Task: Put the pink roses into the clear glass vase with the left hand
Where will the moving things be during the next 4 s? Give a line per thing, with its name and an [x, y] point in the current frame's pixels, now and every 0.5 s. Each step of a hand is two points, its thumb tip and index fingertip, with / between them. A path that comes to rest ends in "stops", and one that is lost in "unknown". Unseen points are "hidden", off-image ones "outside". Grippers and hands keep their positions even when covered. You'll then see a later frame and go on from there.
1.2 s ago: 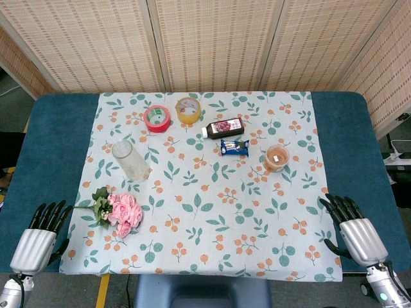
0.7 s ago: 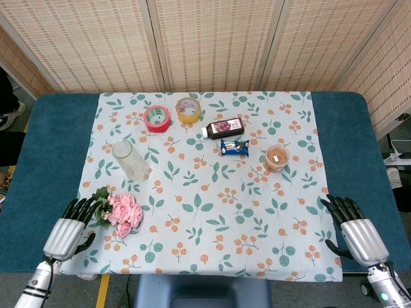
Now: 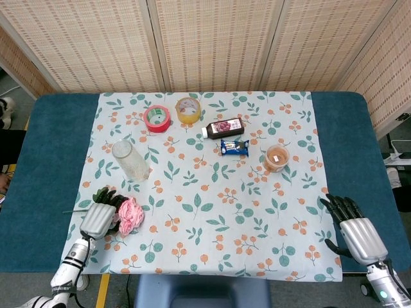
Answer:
pink rose bouquet: [117, 212] [110, 213] [85, 172] [71, 114] [102, 98] [119, 120] [121, 133] [119, 142] [106, 146]
left robot hand: [119, 223]/[127, 198] [116, 218]/[103, 189] [86, 190]/[76, 153] [81, 137]/[66, 110] [111, 119]/[95, 90] [125, 137]/[114, 96] [128, 153]/[115, 121] [130, 169]/[112, 150] [94, 207]/[82, 173]
right robot hand: [326, 239]/[320, 199] [326, 241]/[321, 200] [325, 240]/[320, 199] [327, 237]/[323, 197] [330, 235]/[327, 194] [333, 233]/[330, 193] [332, 234]/[330, 193] [331, 236]/[329, 194] [324, 241]/[319, 200]

